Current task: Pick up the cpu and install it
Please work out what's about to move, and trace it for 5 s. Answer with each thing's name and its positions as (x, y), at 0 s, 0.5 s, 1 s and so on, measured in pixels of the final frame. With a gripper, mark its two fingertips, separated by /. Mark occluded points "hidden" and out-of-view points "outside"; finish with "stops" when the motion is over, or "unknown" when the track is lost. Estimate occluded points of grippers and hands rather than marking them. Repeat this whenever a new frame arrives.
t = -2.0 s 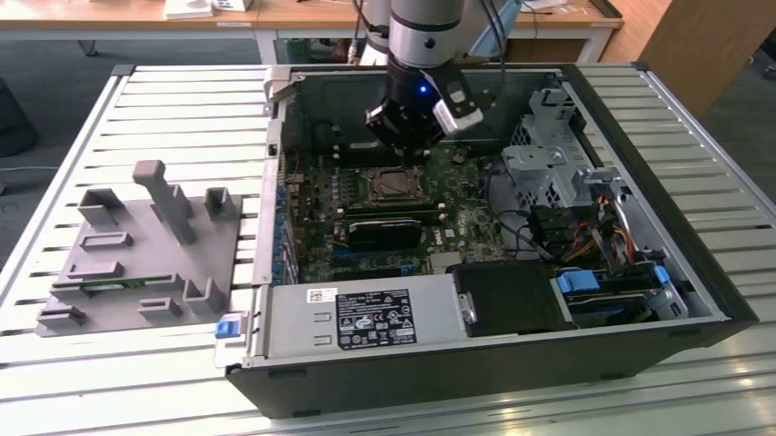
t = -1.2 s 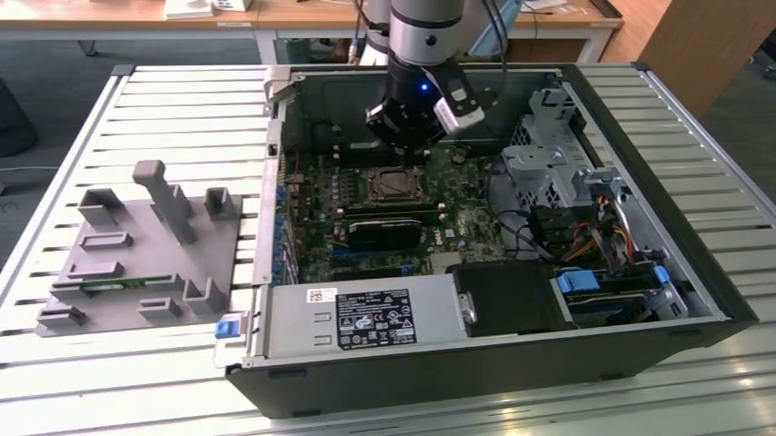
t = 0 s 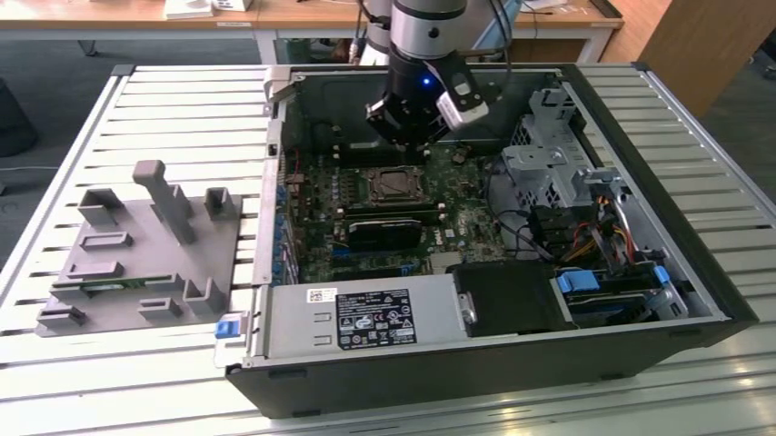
gripper: (408, 169)/(408, 169) (409, 174)/(409, 174) (409, 177)/(409, 177) (409, 181)/(409, 181) (408, 186)/(407, 186) (407, 191)/(407, 191) (403, 194)/(403, 194) (398, 196)/(397, 196) (392, 200)/(392, 200) (389, 204)/(389, 204) (386, 205)/(385, 205)

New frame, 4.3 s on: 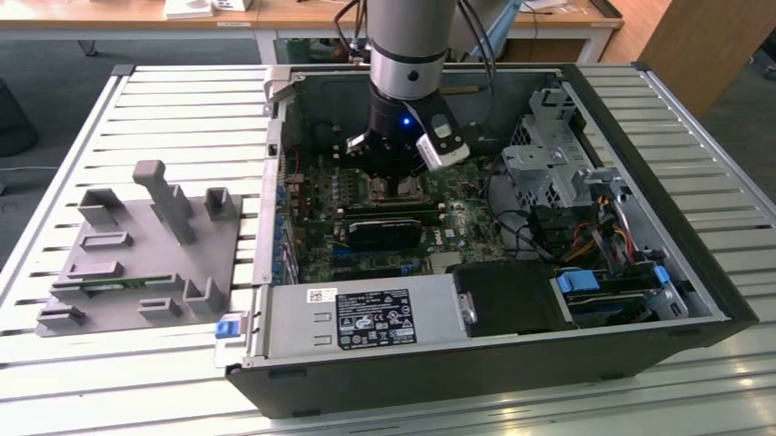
gripper: (391, 202)/(390, 202) (387, 205)/(387, 205) (385, 206)/(385, 206) (384, 206)/(384, 206) (383, 206)/(383, 206) (382, 205)/(381, 205) (379, 205)/(379, 205) (376, 207)/(376, 207) stops

